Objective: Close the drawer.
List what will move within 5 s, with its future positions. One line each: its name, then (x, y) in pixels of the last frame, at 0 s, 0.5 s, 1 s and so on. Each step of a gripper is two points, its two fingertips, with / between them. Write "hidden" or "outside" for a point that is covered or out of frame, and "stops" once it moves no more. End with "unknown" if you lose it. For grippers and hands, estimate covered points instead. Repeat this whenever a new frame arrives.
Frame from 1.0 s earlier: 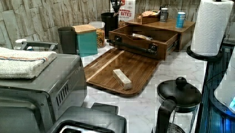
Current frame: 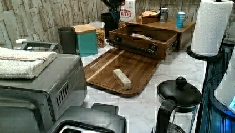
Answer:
wooden drawer with black handle: (143, 41) (143, 41) (143, 41) (143, 41) (143, 41) (143, 41) (144, 40) (148, 38) (152, 35) (156, 33) (158, 32)
black robot gripper: (115, 24)/(117, 23) (115, 36)/(117, 35) (114, 49)/(116, 47) (114, 61)/(115, 60) (117, 67)/(118, 65) (124, 65)/(126, 64) (129, 59)/(130, 58) (132, 53)/(134, 52) (135, 48)/(137, 47) (138, 44)/(140, 43) (140, 42)/(142, 41)

